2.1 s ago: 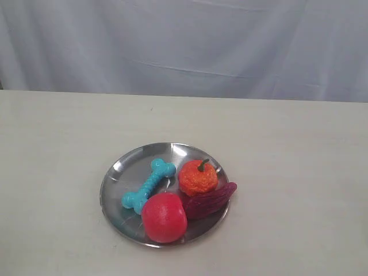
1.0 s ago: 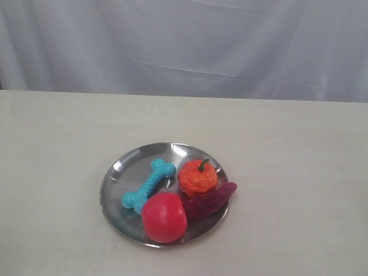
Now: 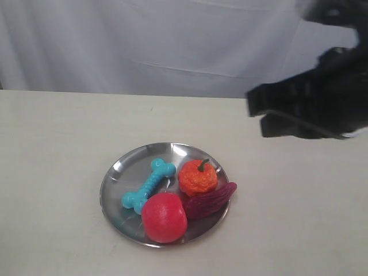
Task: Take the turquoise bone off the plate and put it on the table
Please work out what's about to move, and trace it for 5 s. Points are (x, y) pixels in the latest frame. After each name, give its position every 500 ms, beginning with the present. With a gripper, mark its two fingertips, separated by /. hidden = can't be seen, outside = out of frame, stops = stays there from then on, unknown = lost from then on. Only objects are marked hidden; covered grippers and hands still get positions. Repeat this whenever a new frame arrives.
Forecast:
turquoise toy bone: (148, 186) (148, 186) (148, 186) (148, 186) (148, 186) (148, 186) (148, 186) (148, 186) (148, 186) (150, 186) (151, 176)
robot's right gripper: (265, 130)/(265, 130) (153, 124)/(154, 124) (156, 165)/(156, 165) (150, 169)/(150, 169) (138, 165)/(154, 167) (123, 157)/(157, 164) (133, 175)/(165, 183) (137, 181)/(168, 188) (138, 181)/(168, 188) (145, 185)/(160, 188) (145, 182)/(160, 185)

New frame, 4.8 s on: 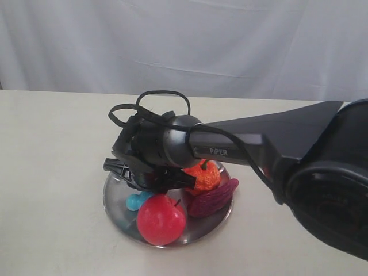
turquoise toy bone: (152, 187) (149, 160) (205, 107) (299, 131) (284, 180) (271, 191) (268, 193) (268, 196) stops
red apple: (162, 219) (175, 218) (170, 215) stops
robot's right gripper: (145, 184)/(160, 187) (139, 157)/(155, 161) (185, 108)/(204, 107) (289, 119)/(312, 114) (280, 185)/(299, 183) (267, 193)/(282, 193) (260, 191)/(275, 191) (260, 194)/(275, 194) (265, 146)/(305, 149) outside outside

